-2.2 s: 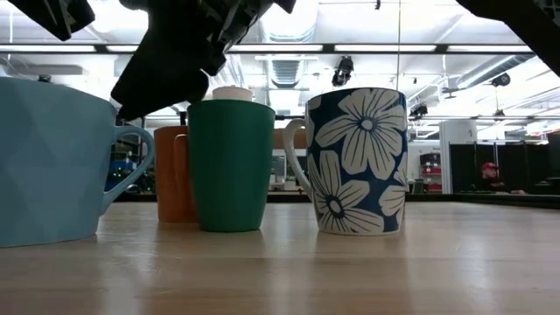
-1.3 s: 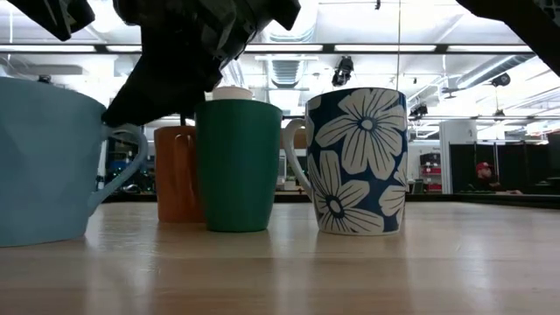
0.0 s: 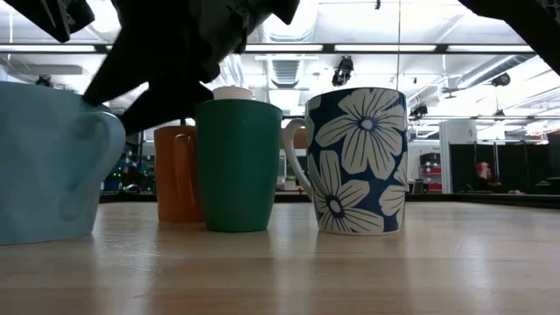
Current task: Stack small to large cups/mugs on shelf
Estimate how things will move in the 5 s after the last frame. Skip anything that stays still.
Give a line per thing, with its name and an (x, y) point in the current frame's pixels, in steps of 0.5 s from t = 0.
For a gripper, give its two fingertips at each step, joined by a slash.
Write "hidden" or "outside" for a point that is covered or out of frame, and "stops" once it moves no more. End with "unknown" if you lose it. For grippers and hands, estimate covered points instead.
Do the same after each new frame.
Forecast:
light blue faceted mug: (37, 162) (32, 162) (32, 162) (30, 162) (27, 162) (56, 147) (135, 110) (214, 72) (266, 62) (277, 91) (273, 103)
green plastic cup: (238, 163) (238, 163) (241, 163) (245, 163) (246, 163) (240, 166) (224, 171) (208, 177) (205, 180) (222, 179) (229, 178)
robot's left gripper: (64, 36)/(52, 27) (58, 55)/(47, 48) (58, 51)/(47, 43) (57, 50)/(46, 42) (59, 48)/(48, 40) (59, 48)/(48, 40) (60, 44)/(49, 35) (60, 43)/(49, 34) (64, 40)/(53, 31) (73, 42)/(65, 33) (81, 42)/(74, 35)
robot's right gripper: (87, 99)/(113, 130) (73, 69)/(116, 105) (68, 78)/(117, 114) (58, 111)/(113, 143) (76, 126)/(93, 135) (73, 95)/(80, 99) (128, 54)/(132, 57) (213, 14)/(216, 17) (280, 44)/(282, 46) (285, 75)/(287, 76) (279, 93)/(281, 94)

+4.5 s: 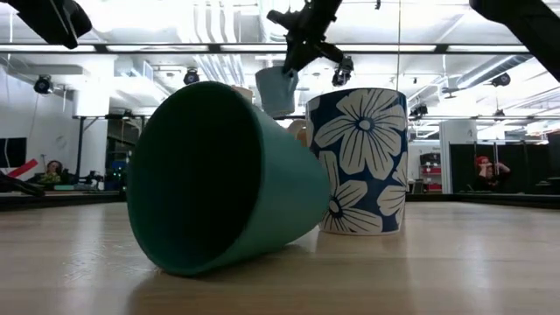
light blue faceted mug: (277, 91) (273, 103) (271, 108) stops
green plastic cup: (222, 179) (229, 178) (231, 178) (224, 178) (209, 179) (195, 180) (185, 181) (178, 182) (172, 182) stops
robot's left gripper: (73, 42)/(65, 33) (81, 42)/(74, 35) (81, 43)/(74, 35) (81, 44)/(73, 36) (80, 45)/(73, 38) (98, 90)/(98, 83) (159, 85)/(164, 75) (198, 104)/(224, 85) (176, 74)/(210, 61) (172, 112)/(207, 105) (160, 136)/(196, 134)
robot's right gripper: (285, 75)/(287, 76) (279, 93)/(281, 94) (279, 94)/(281, 95) (274, 92)/(286, 97) (281, 71)/(293, 77) (294, 5)/(307, 15) outside outside outside stops

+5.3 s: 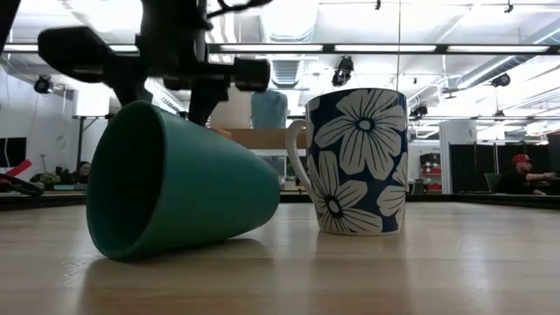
orange mug: (194, 174) (201, 173) (235, 105) (256, 63) (261, 71) (259, 81) (256, 90) (254, 93) (251, 97) (252, 100) (254, 102)
robot's left gripper: (149, 158)/(184, 160) (180, 161)/(186, 161) (219, 84)/(224, 83) (237, 40)/(240, 39) (239, 60)/(241, 59) (235, 73)/(238, 72) (232, 80)/(234, 79) (230, 84)/(231, 84) (229, 85)/(230, 85) (225, 95)/(226, 95) (231, 96)/(233, 96)

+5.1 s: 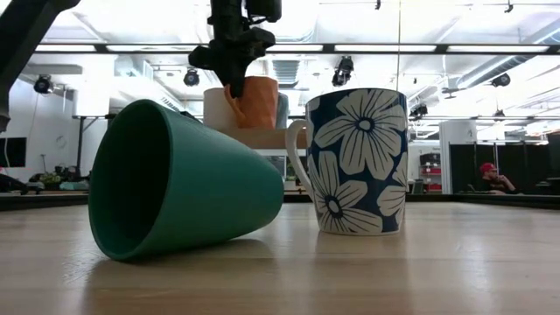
robot's left gripper: (231, 96)/(233, 96) (228, 99)/(231, 98) (227, 100)/(229, 99) (234, 97)/(236, 96) (233, 96)/(240, 94) (232, 97)/(239, 95) (231, 96)/(238, 95) (227, 85)/(235, 82) (218, 49)/(226, 43) outside outside
robot's right gripper: outside outside outside outside outside outside outside outside outside outside (274, 54)/(296, 80)

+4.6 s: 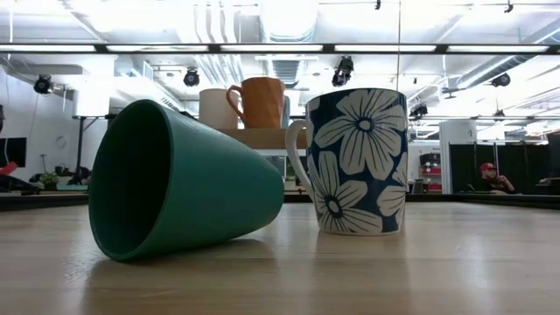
green plastic cup: (179, 181) (180, 181) (181, 181) (182, 181) (181, 181) (179, 181) (178, 181) (178, 181) (178, 181) (235, 180) (264, 169)
navy mug with white flowers: (354, 161) (354, 161) (354, 161) (357, 160) (360, 160) (362, 160) (362, 160) (362, 160) (362, 160) (364, 160) (367, 160)
robot's left gripper: outside outside (121, 3)/outside (119, 8)/outside (119, 8)/outside (137, 34)/(123, 24) (137, 85)/(123, 82) (88, 55)/(70, 47) (67, 129)/(60, 130) (192, 144)/(194, 146) (276, 106)/(280, 108)
robot's right gripper: outside (283, 78)/(306, 100) (287, 82)/(312, 102) (287, 121)/(313, 132) (289, 127)/(315, 137) (286, 102)/(312, 112) outside outside outside outside outside

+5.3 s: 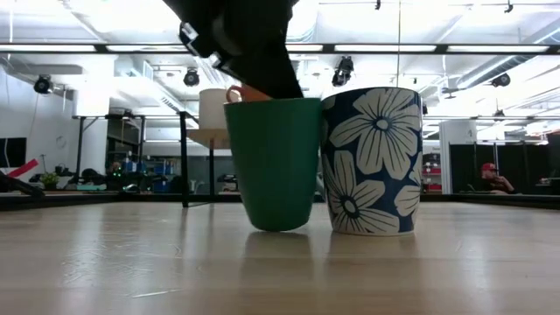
green plastic cup: (275, 162) (262, 163) (262, 163) (262, 163) (262, 163) (263, 149) (273, 83) (293, 77) (319, 112) (346, 146) (353, 160)
navy mug with white flowers: (369, 160) (369, 160) (369, 160) (369, 160) (369, 160) (372, 160) (383, 161) (389, 162) stops
robot's left gripper: (294, 99)/(297, 100) (297, 61)/(300, 62) outside outside outside outside outside outside outside outside outside
robot's right gripper: outside outside outside outside/(312, 21) (266, 39)/(252, 75) (264, 110)/(256, 128) (277, 91)/(277, 91) (321, 34)/(321, 34) (361, 113)/(361, 113) (373, 145)/(373, 145) (362, 147)/(361, 149)

